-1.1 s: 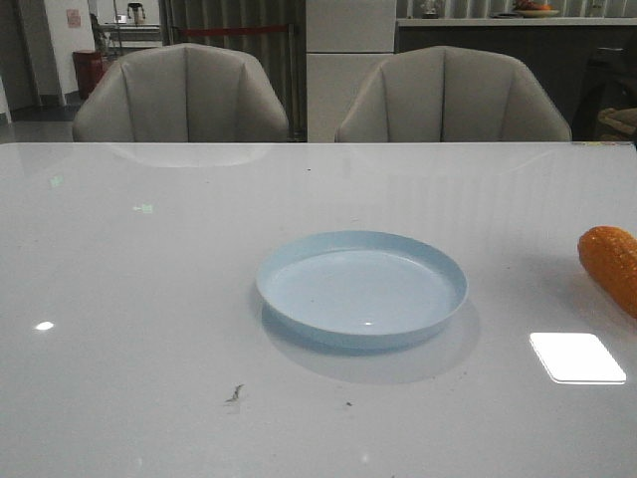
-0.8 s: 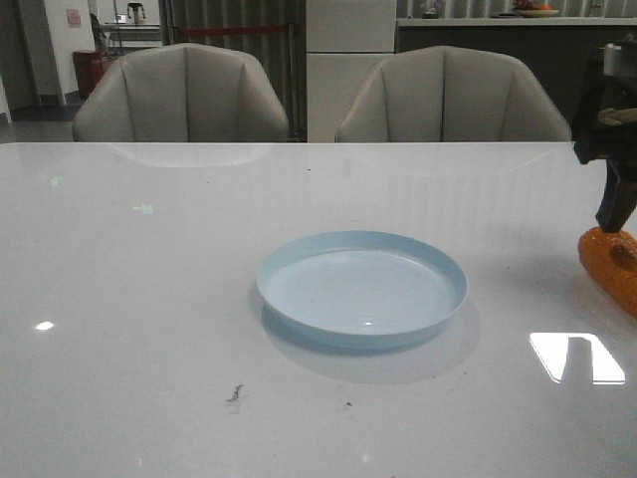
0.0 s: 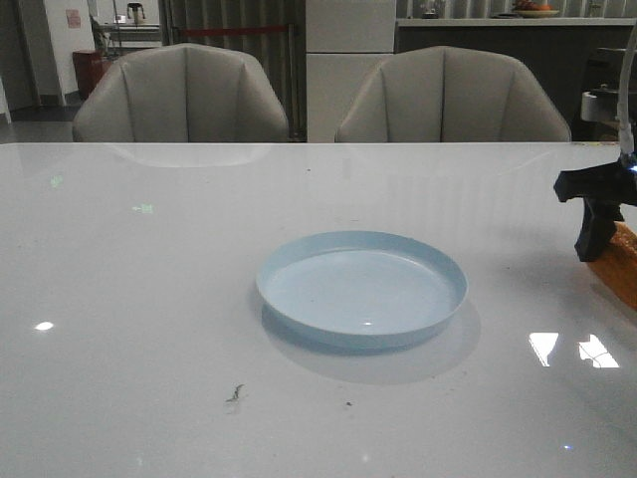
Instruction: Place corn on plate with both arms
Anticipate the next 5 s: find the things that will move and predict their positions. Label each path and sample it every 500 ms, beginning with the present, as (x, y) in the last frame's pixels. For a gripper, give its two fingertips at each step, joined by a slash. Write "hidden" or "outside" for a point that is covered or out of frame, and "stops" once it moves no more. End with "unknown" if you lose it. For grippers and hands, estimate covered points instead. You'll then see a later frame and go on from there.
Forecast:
orange corn cob: (634, 271) (508, 200) (355, 257) (354, 263) (353, 269) stops
robot's right gripper: (586, 257)/(635, 261) (470, 190)/(510, 187) (317, 239)/(356, 229) (309, 269)/(357, 254) (371, 55)/(426, 53) outside outside outside stops

